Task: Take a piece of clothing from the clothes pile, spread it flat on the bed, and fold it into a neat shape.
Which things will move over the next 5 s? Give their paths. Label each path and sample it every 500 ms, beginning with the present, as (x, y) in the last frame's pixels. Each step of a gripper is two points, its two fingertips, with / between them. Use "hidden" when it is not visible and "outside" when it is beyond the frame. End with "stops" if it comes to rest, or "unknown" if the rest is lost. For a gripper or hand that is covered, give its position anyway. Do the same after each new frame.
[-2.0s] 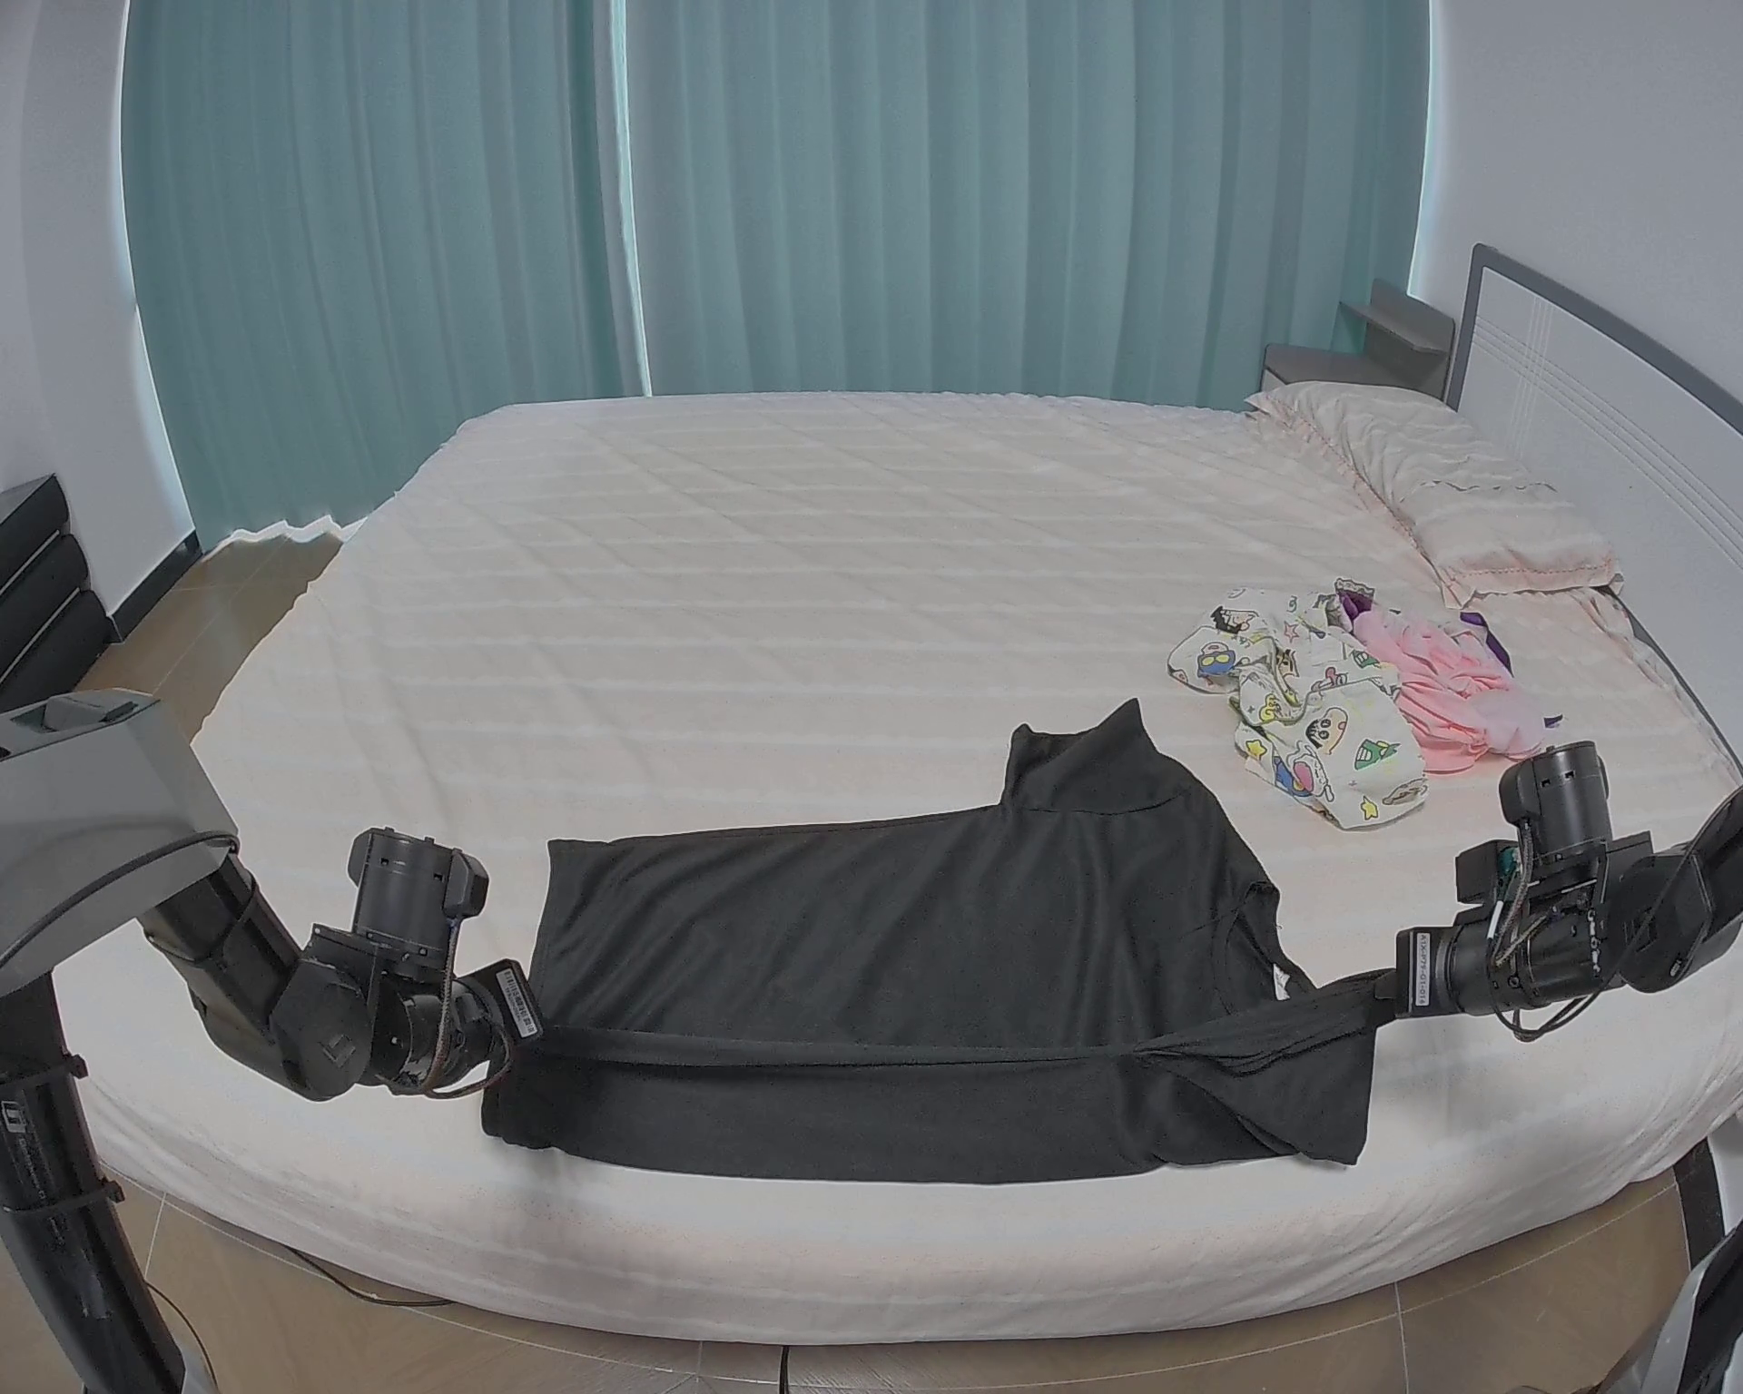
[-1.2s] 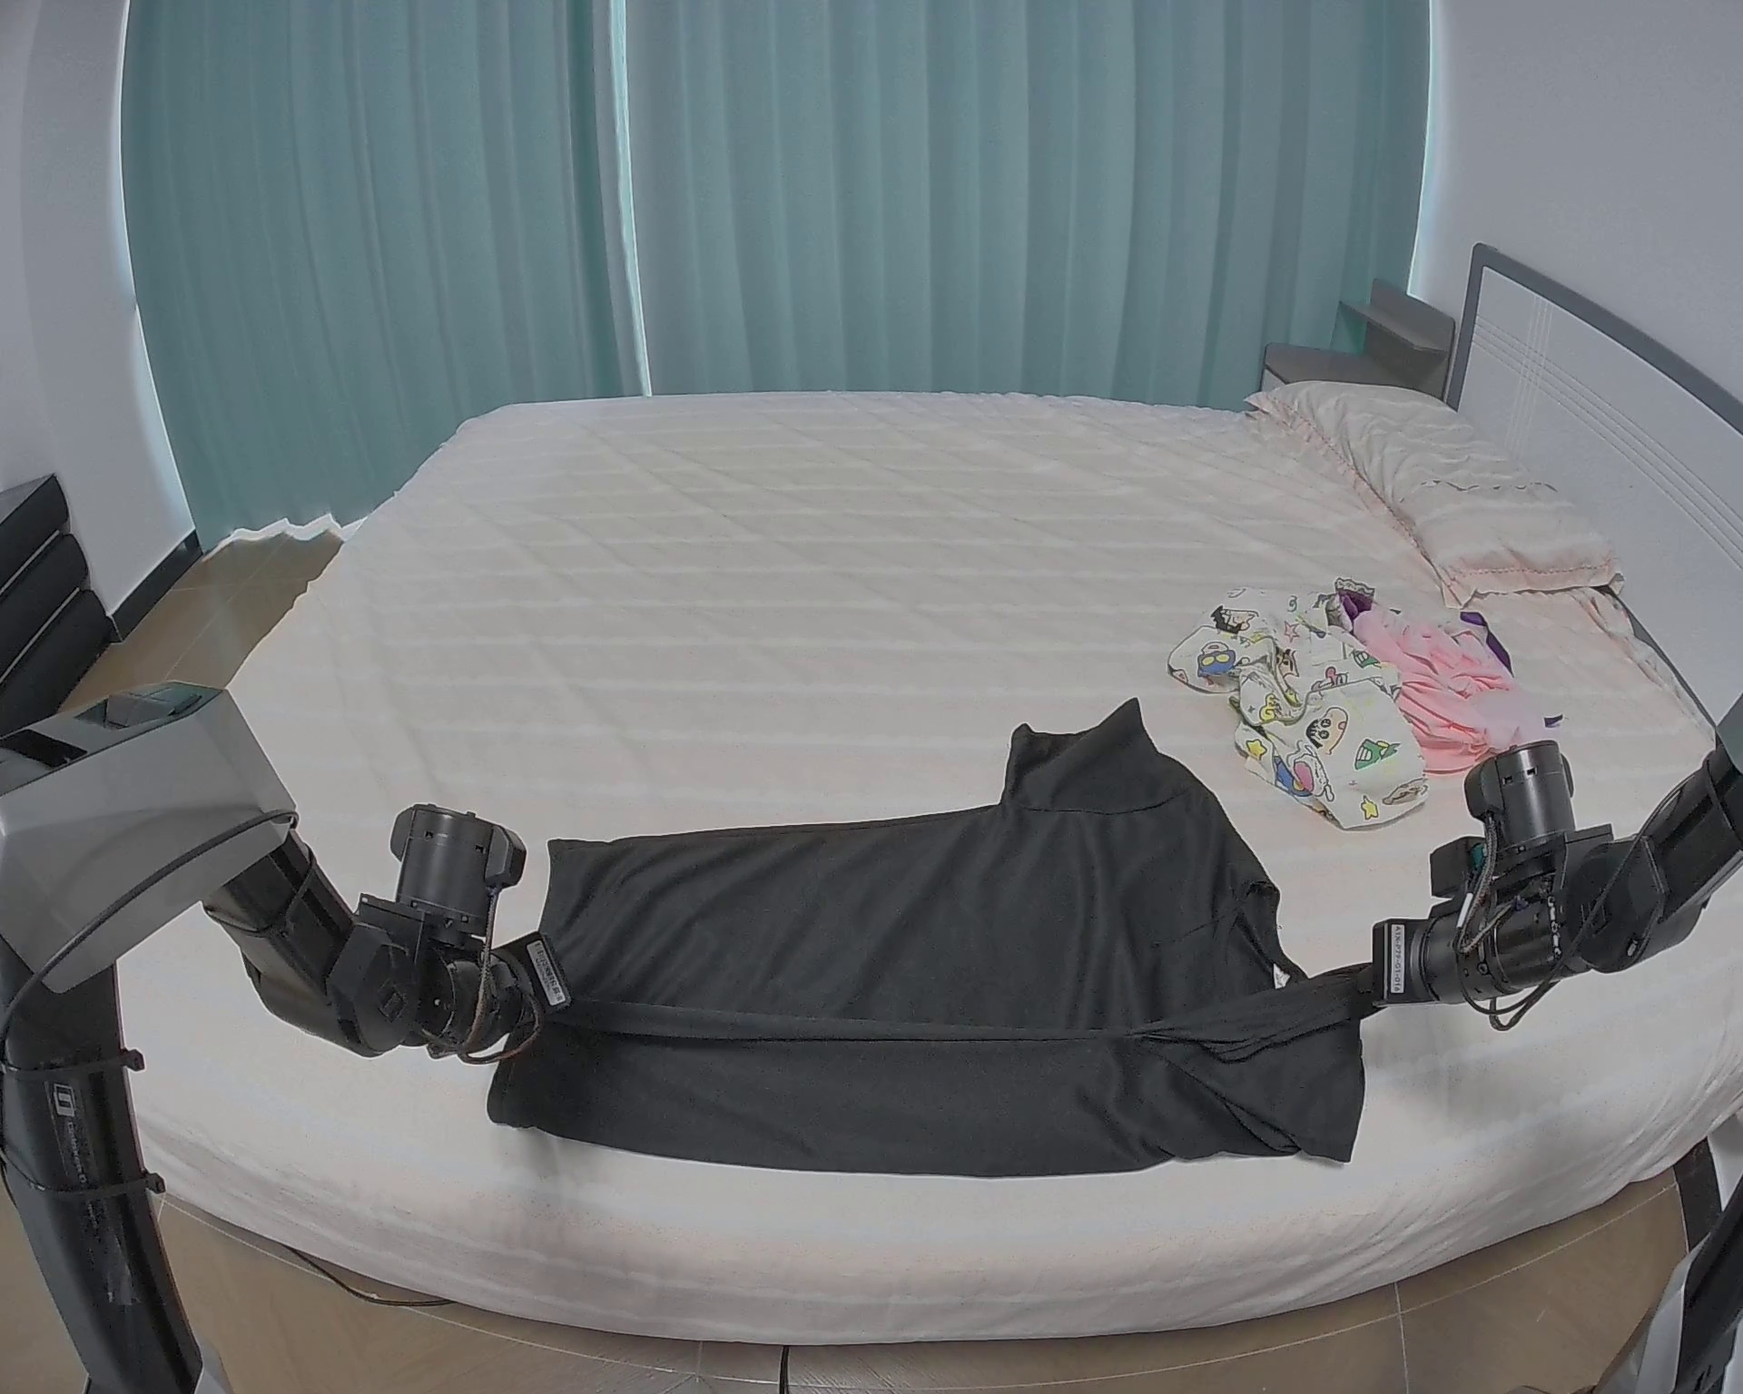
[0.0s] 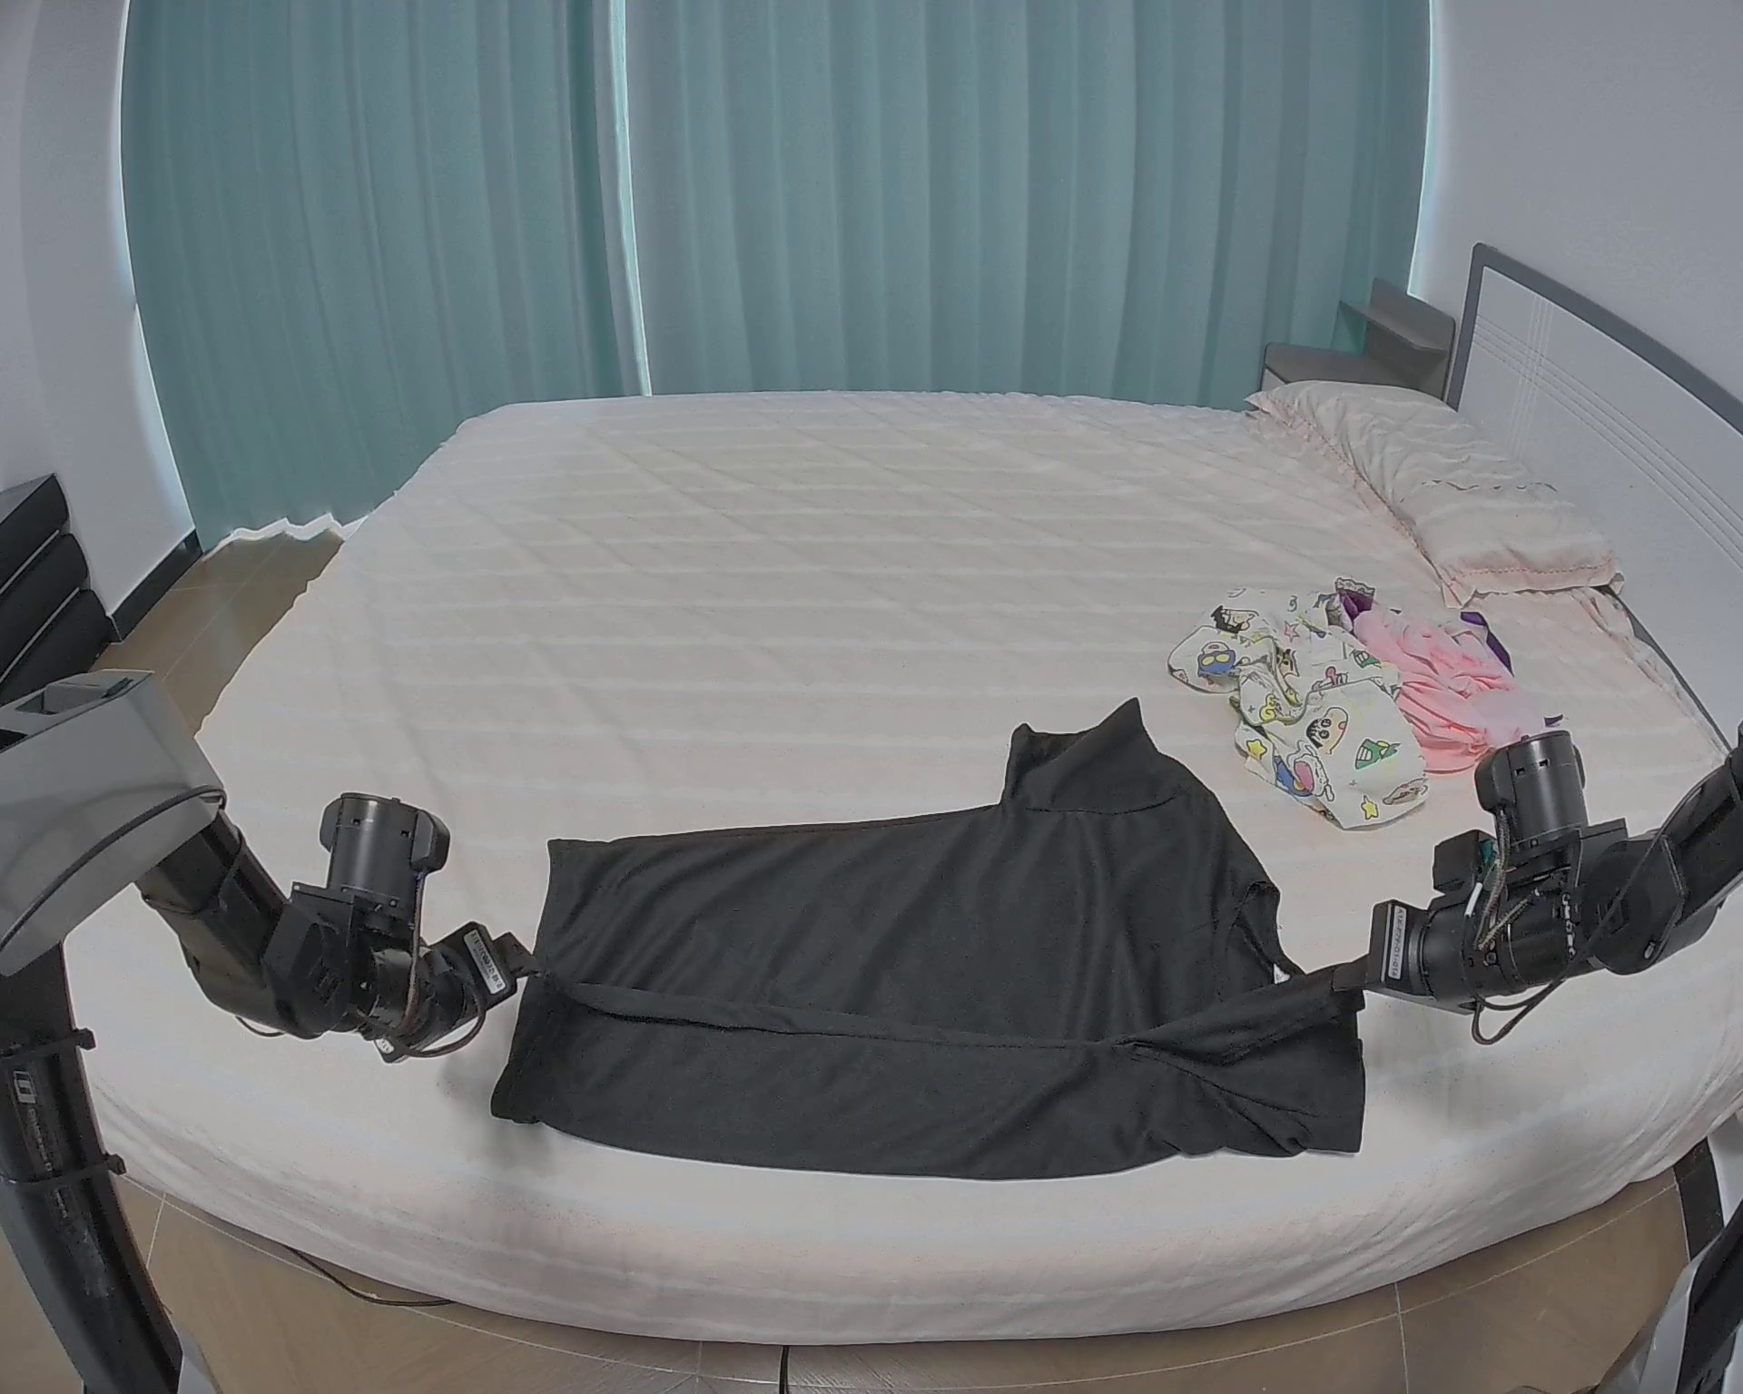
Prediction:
robot's left gripper: (432, 1028)/(530, 969) (422, 1093)/(516, 1027) (425, 1083)/(516, 1013) (470, 1058)/(558, 984) (484, 1067)/(570, 990) (485, 1071)/(570, 991) (485, 1044)/(568, 963) (504, 1014)/(590, 939) (528, 1012)/(612, 944) (546, 981)/(550, 976) (521, 976)/(526, 972)
robot's right gripper: (1338, 978)/(1343, 979) (1358, 1084)/(1372, 1086) (1316, 1090)/(1411, 1099) (1268, 1050)/(1351, 1081) (1255, 1046)/(1335, 1079) (1251, 1044)/(1320, 1077) (1299, 1045)/(1303, 1047) (1317, 999)/(1320, 1002) (1318, 1011)/(1322, 1014) (1319, 979)/(1323, 982) (1309, 961)/(1312, 963)

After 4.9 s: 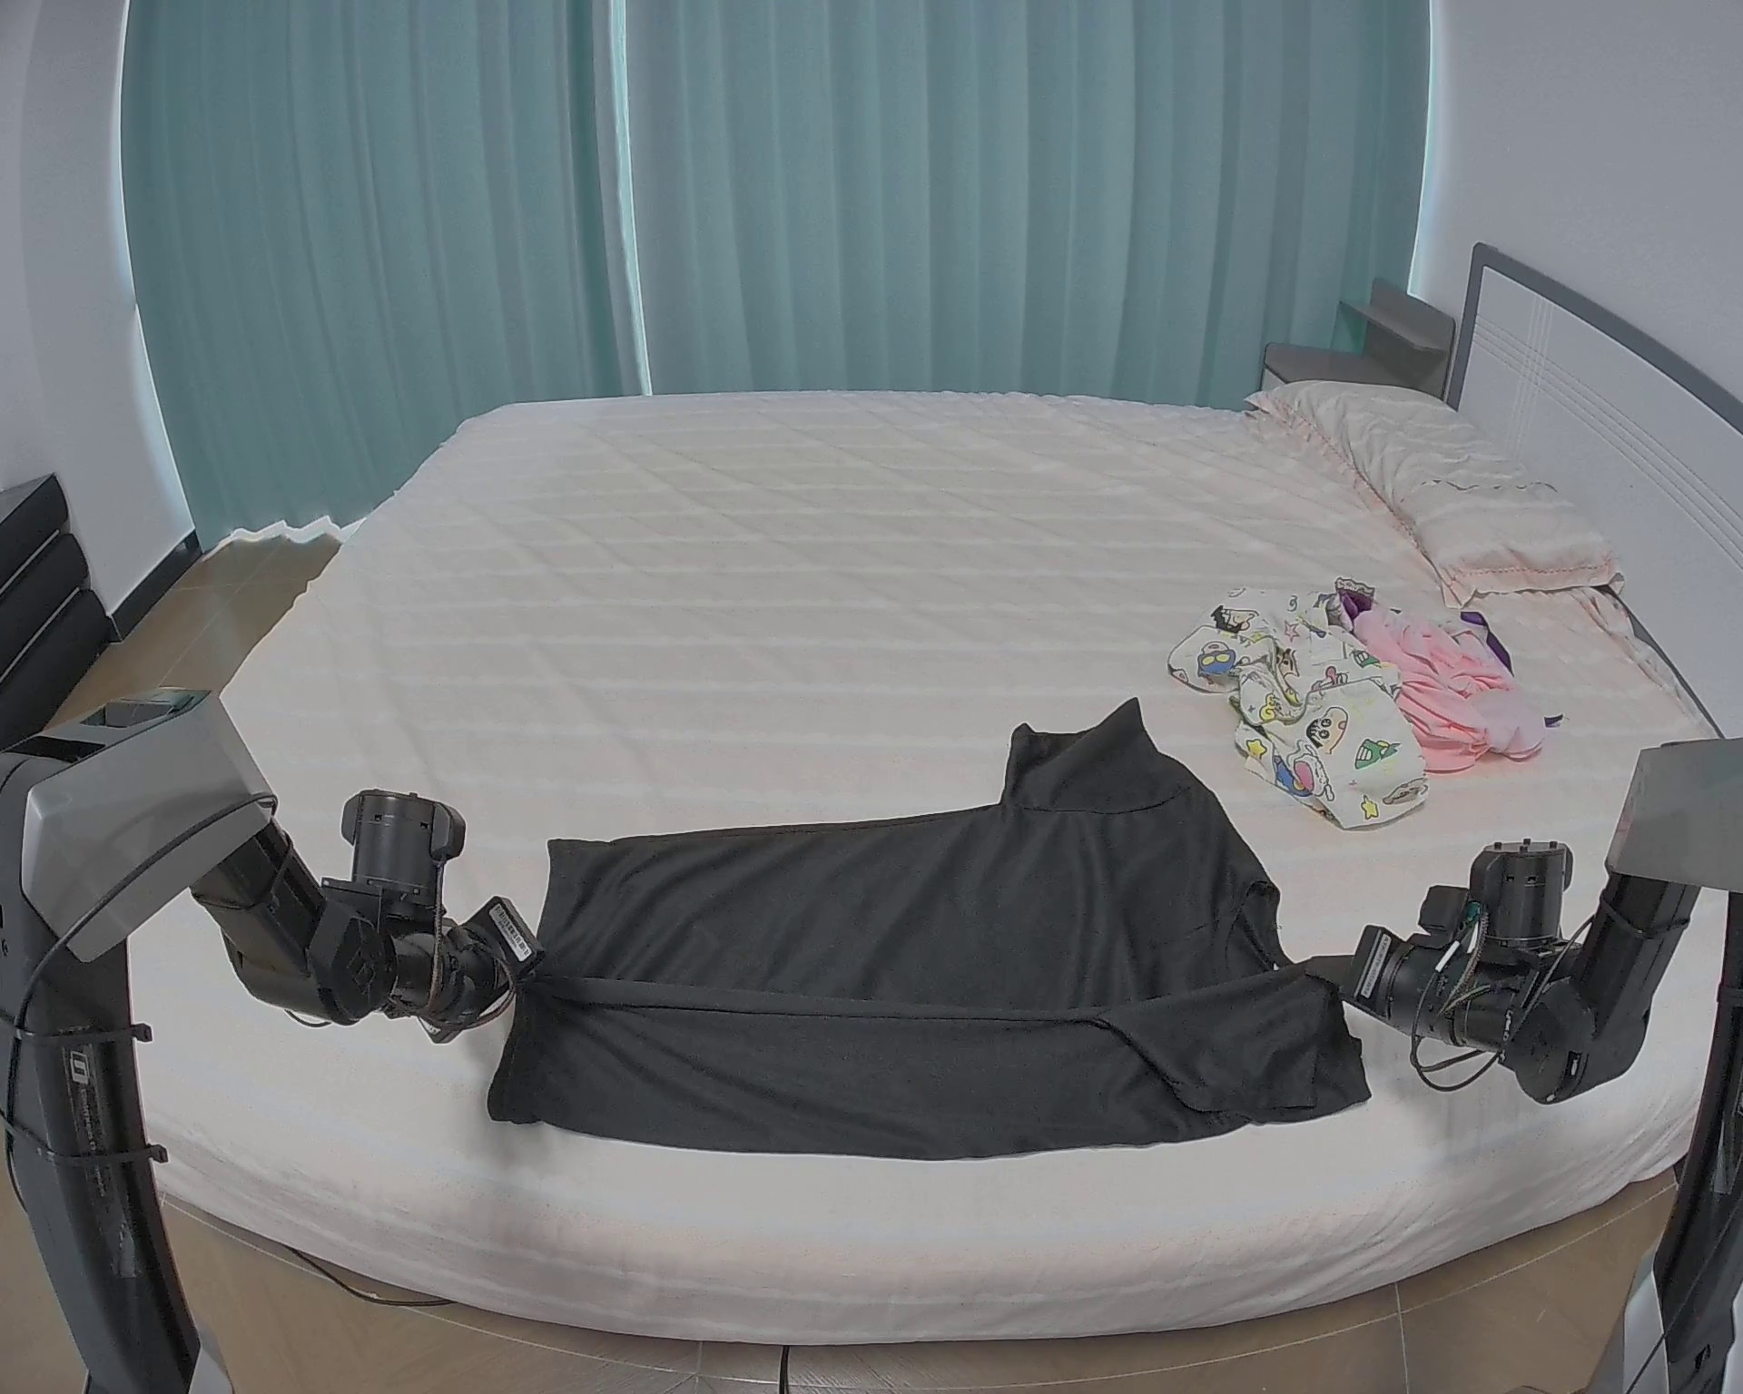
robot's left gripper: (520, 975)/(525, 972) (518, 992)/(540, 973) (474, 1028)/(554, 955) (432, 1054)/(497, 963) (425, 1068)/(489, 977) stops
robot's right gripper: (1313, 962)/(1317, 964) (1283, 962)/(1313, 979) (1277, 939)/(1341, 986) (1242, 984)/(1301, 1069) (1159, 1030)/(1232, 1110) (1131, 1014)/(1206, 1093) (1127, 983)/(1210, 1051) (1143, 976)/(1231, 1038) (1118, 1058)/(1205, 1115) (1113, 1055)/(1197, 1114) (1121, 1002)/(1207, 1064)

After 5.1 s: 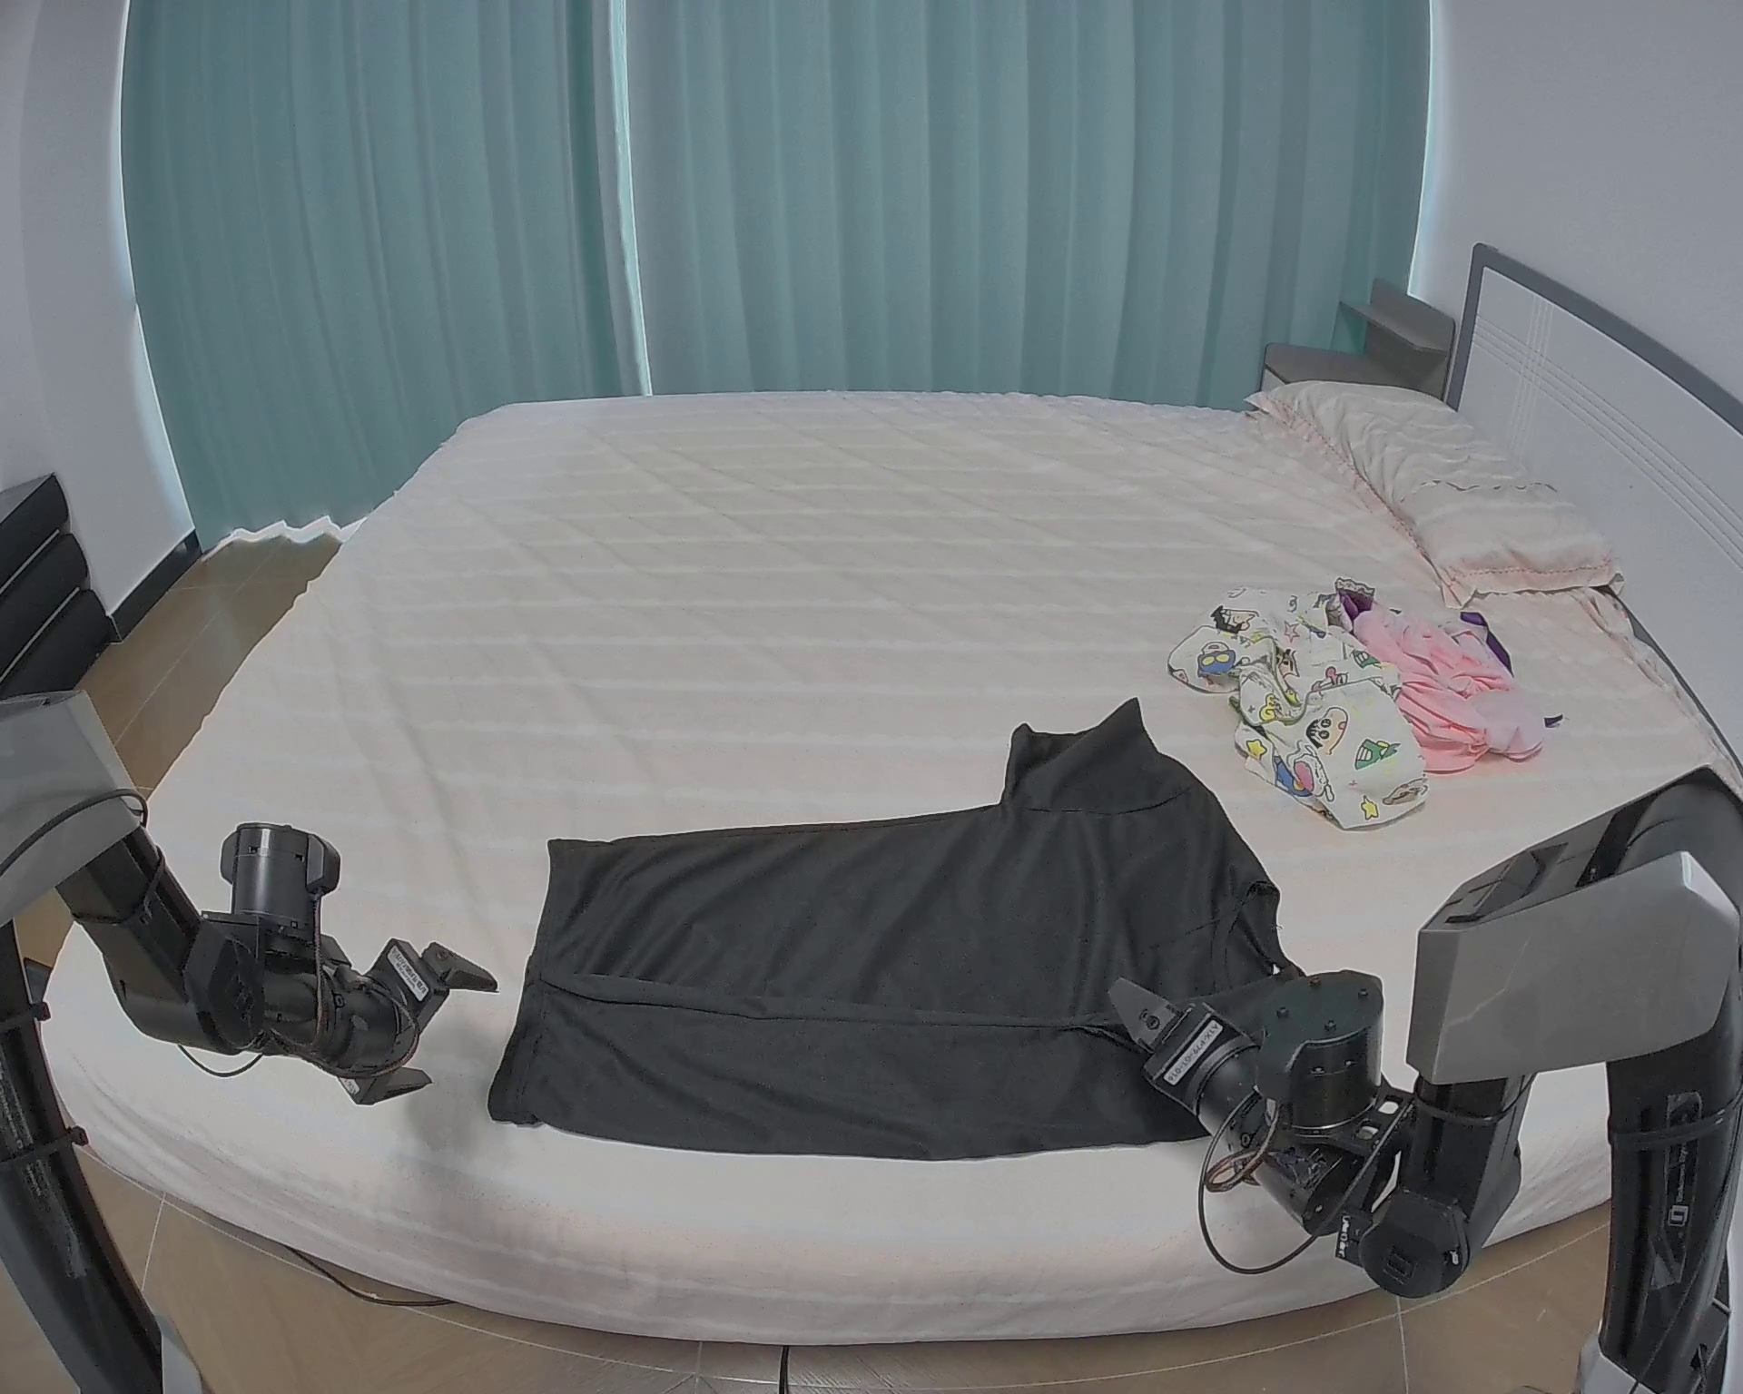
black T-shirt: (953, 977) (953, 977) (950, 1010) (947, 1042) (939, 1068) (922, 1086) (912, 1105) stops
robot's left gripper: (426, 1076)/(491, 986) (425, 1075)/(490, 985) (421, 1061)/(485, 969) (413, 1048)/(478, 955) (414, 1049)/(477, 955) (412, 1047)/(475, 953) (409, 1023)/(472, 930) (430, 985)/(517, 931) (464, 979)/(556, 947) (475, 984)/(565, 954) (494, 983)/(580, 953)
robot's right gripper: (1124, 985)/(1210, 1049) (1147, 979)/(1236, 1042) (1179, 949)/(1256, 1013) (1203, 963)/(1278, 1028) (1211, 975)/(1286, 1040) (1213, 975)/(1288, 1040) (1210, 976)/(1286, 1040) (1208, 983)/(1285, 1045) stops

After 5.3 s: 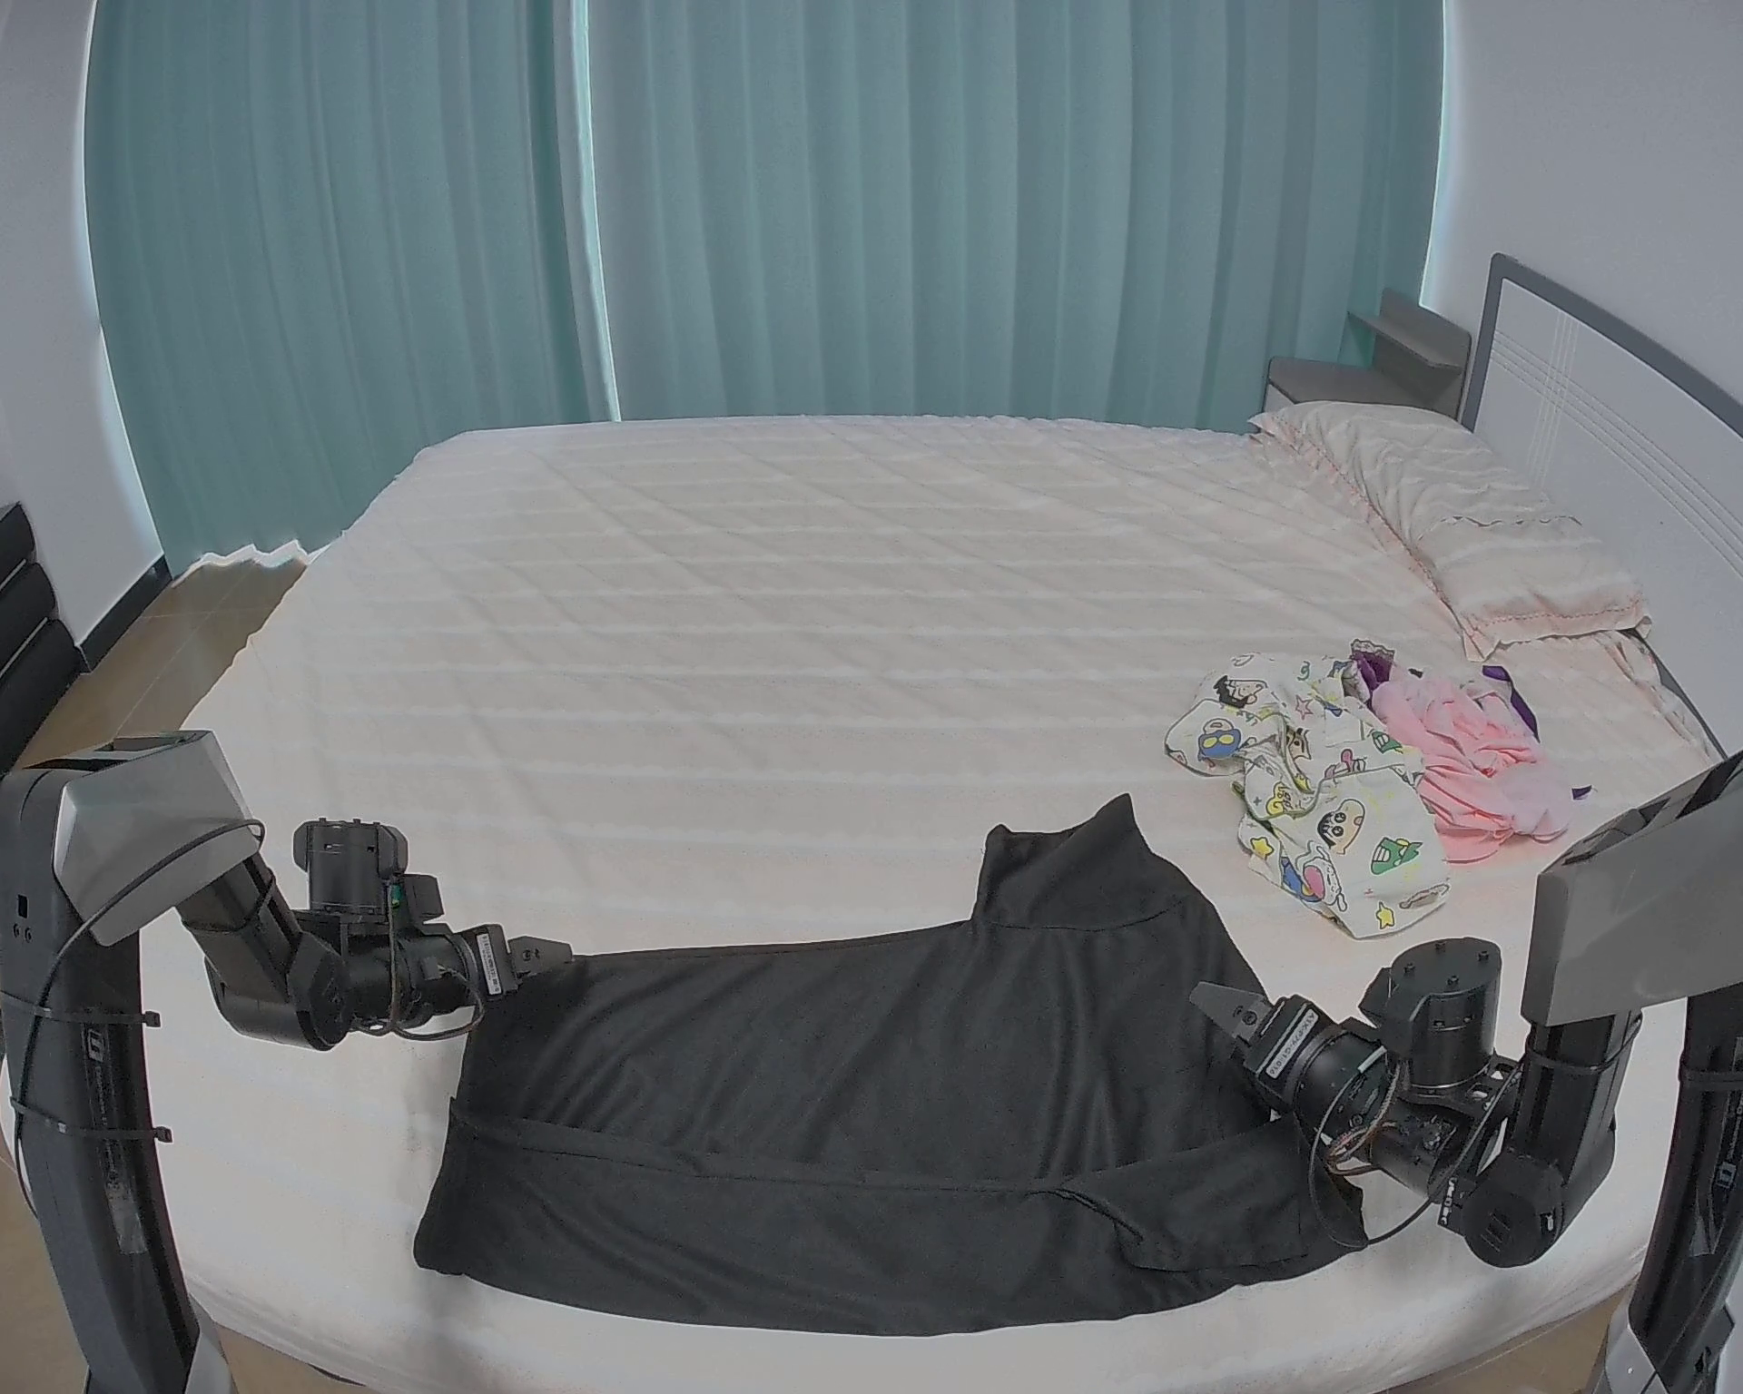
black T-shirt: (912, 1116) (912, 1116) (912, 1116) (912, 1115) (912, 1114) (912, 1114) (912, 1113) (908, 1109) (901, 1099) (893, 1089) (893, 1084)
robot's left gripper: (479, 975)/(566, 953) (489, 976)/(568, 953) (473, 975)/(552, 952) (507, 954)/(516, 951) (491, 947)/(496, 945) (489, 951)/(494, 949) (492, 951)/(498, 950) (483, 941)/(488, 939) (471, 912)/(476, 910) (452, 896)/(458, 894) (449, 894)/(455, 892)
robot's right gripper: (1203, 989)/(1280, 1051) (1204, 988)/(1281, 1050) (1201, 987)/(1278, 1049) (1202, 945)/(1279, 1005) (1154, 856)/(1239, 894) (1118, 836)/(1204, 855) (1103, 870)/(1180, 889) (1159, 869)/(1164, 871) (1177, 852)/(1183, 854) (1167, 849)/(1173, 850) (1185, 841)/(1191, 842)

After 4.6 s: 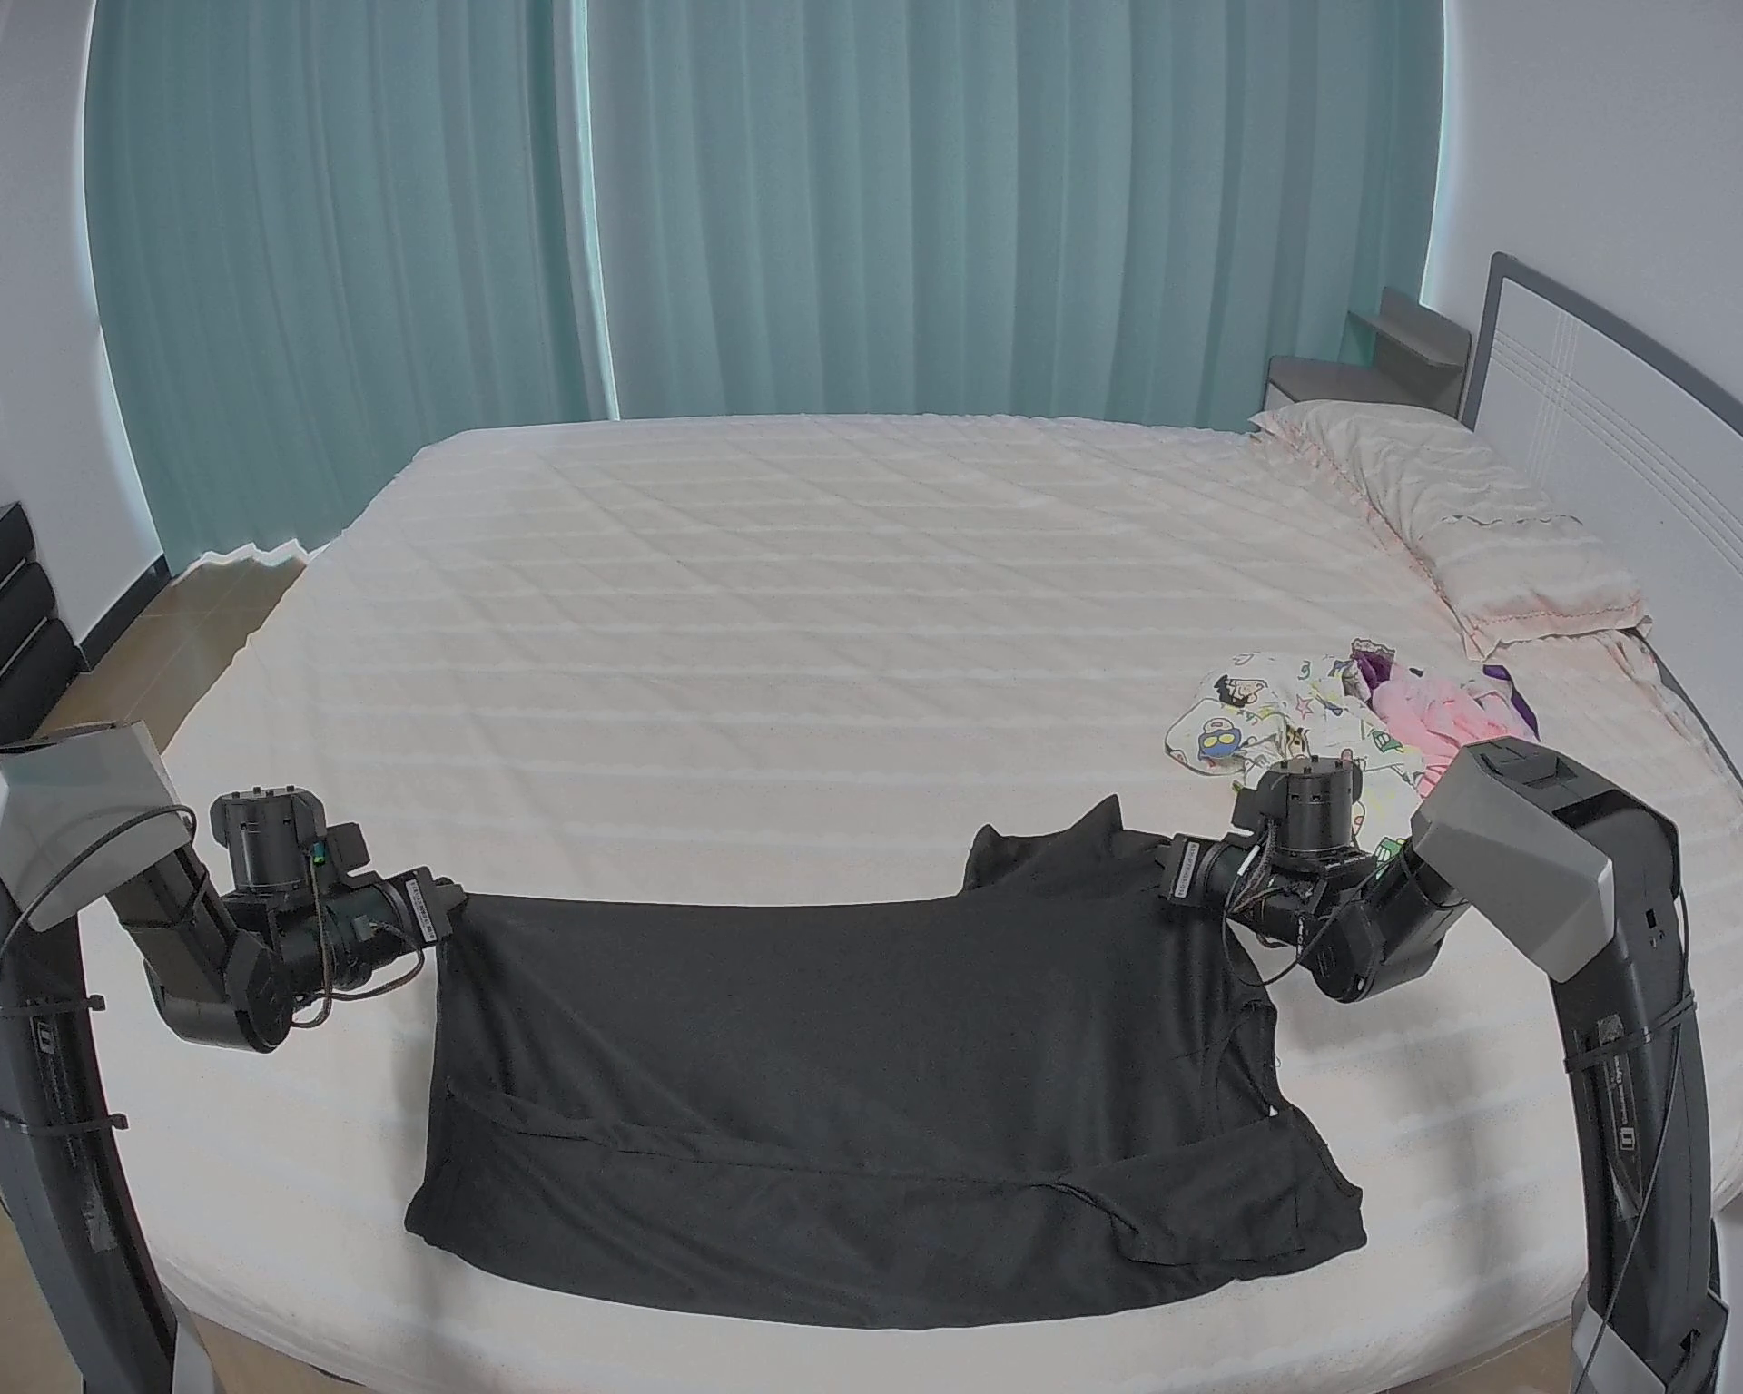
black T-shirt: (893, 1089) (893, 1084) (893, 1084) (893, 1088) (893, 1092) (893, 1105) (897, 1133) (902, 1157) (904, 1169) stops
robot's left gripper: (451, 894)/(457, 892) (448, 895)/(454, 893) (447, 901)/(453, 898) (440, 913)/(446, 912) (436, 906)/(442, 904) (433, 923)/(440, 922) (433, 973)/(439, 971) (436, 1045)/(443, 1045) (445, 1086)/(453, 1086) (385, 1084)/(474, 1081) (364, 1061)/(413, 994)
robot's right gripper: (1169, 849)/(1174, 850) (1189, 844)/(1195, 845) (1208, 850)/(1214, 851) (1226, 882)/(1232, 882) (1228, 858)/(1234, 859) (1239, 889)/(1244, 890) (1258, 933)/(1263, 934) (1260, 1031)/(1266, 1031) (1260, 1075)/(1266, 1074) (1240, 1065)/(1323, 1058) (1238, 1030)/(1314, 1043)

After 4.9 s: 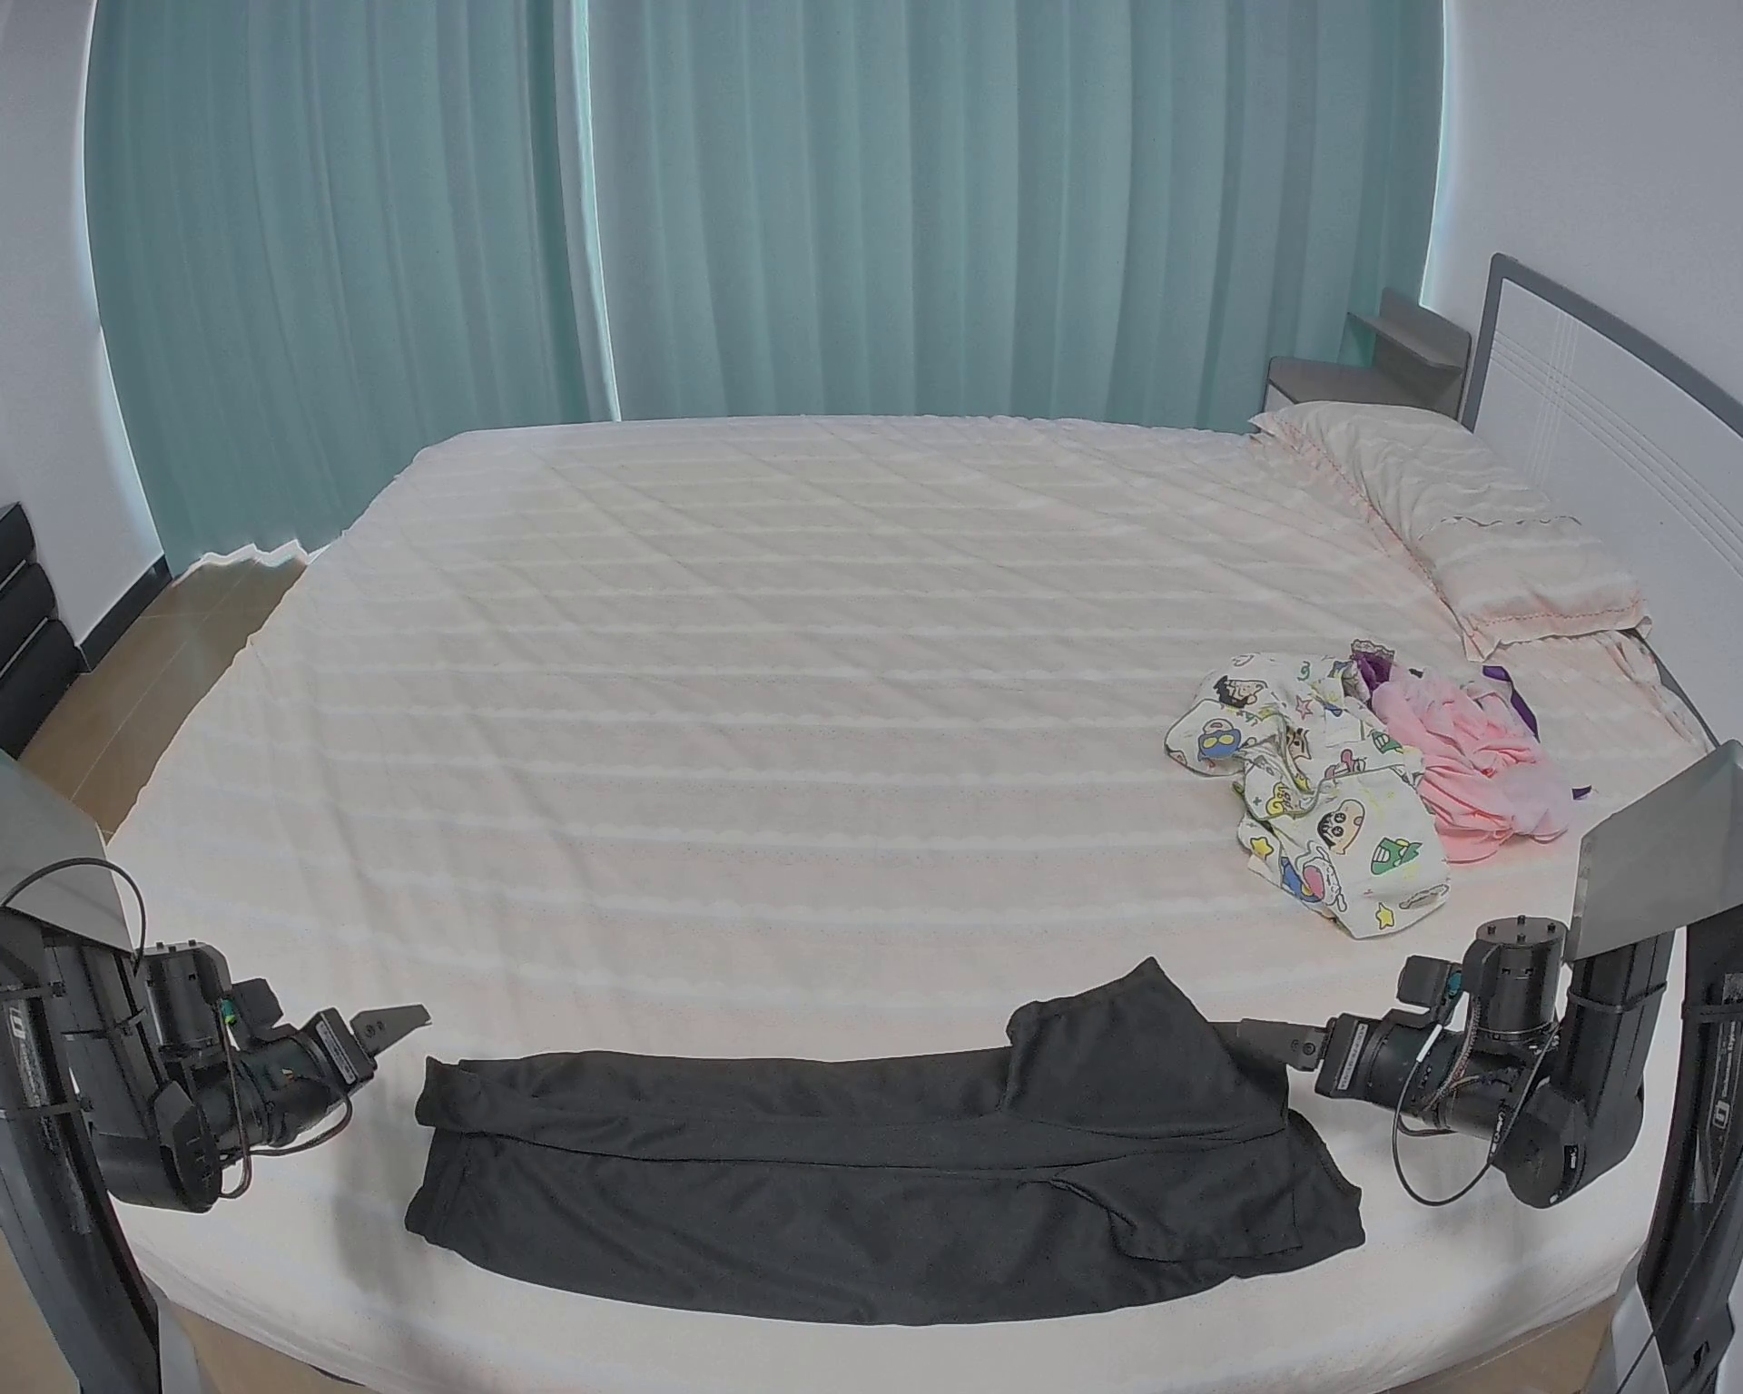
robot's left gripper: (362, 1066)/(424, 1015) (369, 1058)/(407, 975) (376, 1073)/(413, 991) (393, 1084)/(433, 1004) stops
robot's right gripper: (1246, 1023)/(1323, 1034) (1221, 1028)/(1295, 1057) (1157, 1016)/(1240, 1034) (1151, 1033)/(1232, 1043) (1205, 1056)/(1210, 1057) (1235, 1084)/(1239, 1084) (1242, 1131)/(1250, 1131) (1207, 1055)/(1289, 1064) (1172, 1024)/(1255, 1038) (1198, 1044)/(1203, 1045) (1174, 1030)/(1244, 1051)

